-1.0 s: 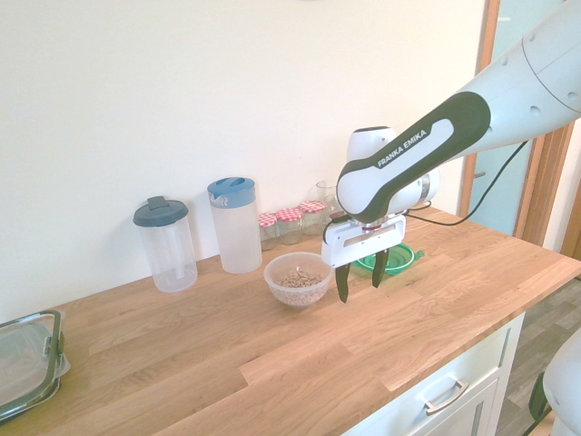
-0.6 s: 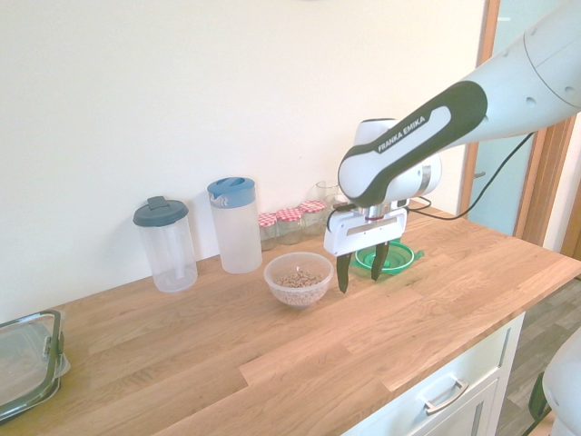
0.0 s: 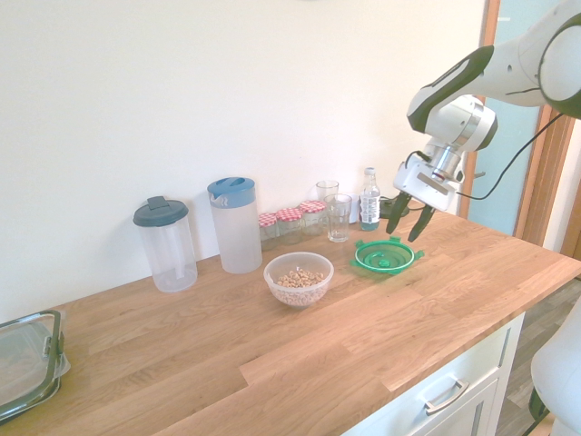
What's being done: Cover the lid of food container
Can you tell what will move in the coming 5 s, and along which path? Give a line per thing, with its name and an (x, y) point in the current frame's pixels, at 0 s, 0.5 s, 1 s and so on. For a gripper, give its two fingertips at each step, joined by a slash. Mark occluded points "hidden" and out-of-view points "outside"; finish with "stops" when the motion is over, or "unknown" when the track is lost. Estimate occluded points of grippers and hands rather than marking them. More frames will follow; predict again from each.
green round container lid: (385, 256) (385, 256) (385, 256) (384, 256) (384, 257) (385, 254) (392, 238) (400, 221) (397, 209) (381, 203) (356, 202)
robot gripper: (389, 233)/(410, 242) (407, 228)/(426, 240) (391, 241)/(408, 253) (391, 246)/(405, 255) (391, 251)/(403, 256) (393, 252)/(403, 253) (402, 235)/(409, 234) (411, 217)/(416, 215) (408, 202)/(412, 198) (387, 190)/(390, 184) (358, 188)/(363, 182)

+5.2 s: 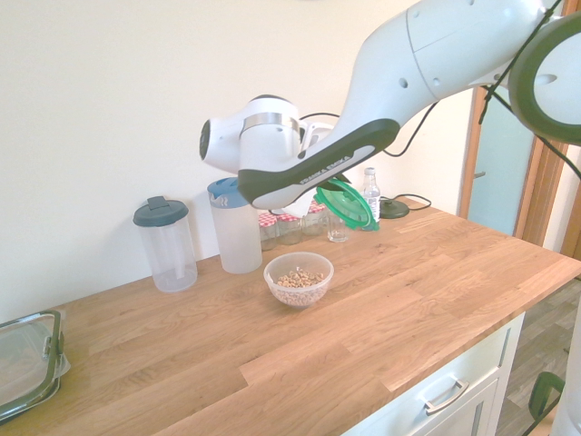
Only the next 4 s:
green round container lid: (344, 203) (318, 218) (306, 237) (309, 239) (307, 244) (305, 245) (303, 245) (297, 253) (293, 265)
robot gripper: (345, 190)/(351, 183) (309, 210)/(313, 203) (291, 233)/(295, 225) (296, 237)/(299, 229) (294, 243)/(296, 235) (291, 242)/(294, 234) (290, 242)/(292, 233) (282, 255)/(287, 228) (276, 278)/(281, 243)

